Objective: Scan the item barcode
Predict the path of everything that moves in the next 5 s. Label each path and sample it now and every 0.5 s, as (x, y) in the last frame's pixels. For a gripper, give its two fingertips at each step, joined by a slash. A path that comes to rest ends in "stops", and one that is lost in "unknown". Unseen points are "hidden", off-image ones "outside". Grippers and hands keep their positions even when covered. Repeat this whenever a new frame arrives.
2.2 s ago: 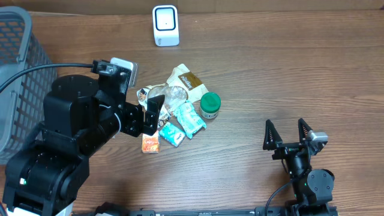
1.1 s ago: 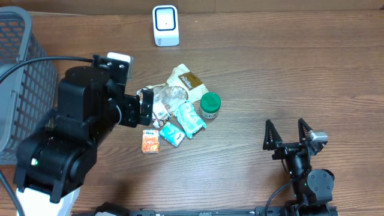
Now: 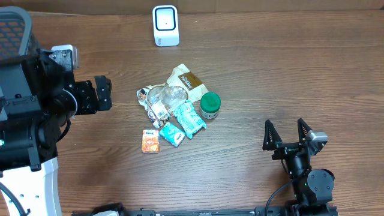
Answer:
robot's right gripper: (267, 124)/(296, 120) (259, 129)/(287, 122) (265, 126)/(294, 117) (271, 115)/(304, 106) (269, 102)/(304, 95) (253, 94)/(282, 90) (250, 95)/(277, 93) (250, 98)/(277, 96) (243, 100)/(268, 97) (216, 105)/(239, 101) (207, 110)/(230, 95)

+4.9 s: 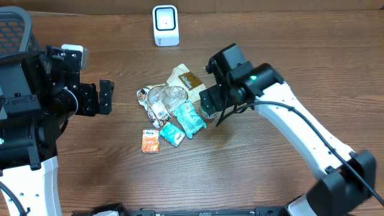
green-lidded jar: (210, 106) hidden hidden hidden (215, 104) (216, 106) (217, 107) (217, 107) (219, 105) stops
robot's right gripper: (206, 109)/(231, 94) (203, 109)/(224, 90) (202, 113)/(221, 94) (203, 116)/(220, 99) (207, 109)/(224, 99) (209, 108)/(228, 109) (206, 111)/(225, 96) (212, 113)/(229, 97) (213, 107)/(229, 100) (209, 104)/(229, 99) (209, 107)/(228, 97)

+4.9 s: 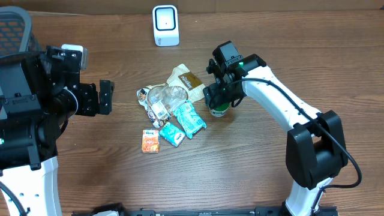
green-lidded jar: (219, 104) (219, 104) (200, 82) (205, 64) (209, 63) (201, 72) (187, 48) (176, 24) (171, 11) (169, 5) (170, 5)
robot's right gripper: (209, 106)/(228, 97) (214, 108)/(227, 101) (194, 87)/(207, 83) (210, 72)/(216, 65) (224, 65)/(229, 59) (207, 79)/(217, 70) (186, 74)/(197, 68) (166, 15)/(180, 5) (168, 19)/(174, 5) stops

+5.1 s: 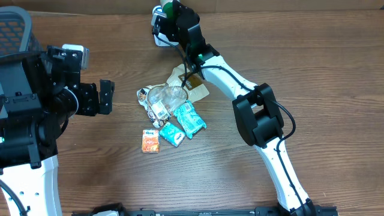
green-lidded jar: (170, 5) hidden (236, 53) (257, 81) (259, 92) (265, 94) (265, 97) stops
robot's right gripper: (170, 20)/(174, 6) (170, 18)/(181, 4) (230, 54)/(247, 51) (253, 81)/(269, 81) (253, 88)/(269, 89) (259, 90)/(275, 91) (256, 91)/(279, 92) (229, 70)/(254, 76) (195, 99)/(209, 99) (179, 113)/(187, 113) (178, 111)/(186, 112)

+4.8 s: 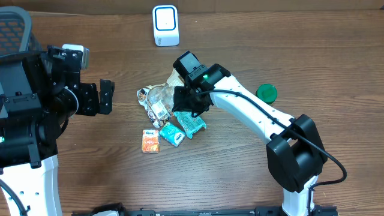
large light teal packet: (190, 119) (190, 119) (191, 120) (194, 120) (211, 112) (211, 112) (206, 109) (203, 109) (201, 110) (202, 110) (209, 71)
robot's right gripper: (177, 111)/(186, 111) (179, 117)/(186, 118) (184, 125)/(192, 125) (191, 125)/(198, 124) (207, 110)/(216, 109) (218, 111)/(230, 113) (213, 114)/(221, 115) (207, 112)/(218, 111) (206, 113)/(211, 114) (211, 108)/(211, 108) (222, 78)/(222, 78)

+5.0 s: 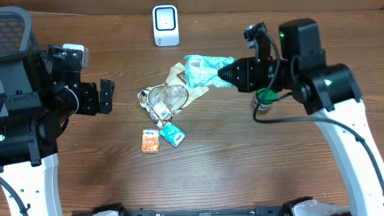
large light teal packet: (209, 71) (200, 39) (182, 1) hidden hidden hidden hidden hidden hidden hidden (234, 58)
robot's right gripper: (222, 78)/(222, 78) (225, 79)/(225, 79) outside outside (179, 2)/(179, 2) (178, 3)/(178, 3) (178, 4)/(178, 4) (176, 10)/(176, 9) (178, 13)/(178, 13) (217, 26)/(218, 26) (241, 59)/(242, 59)

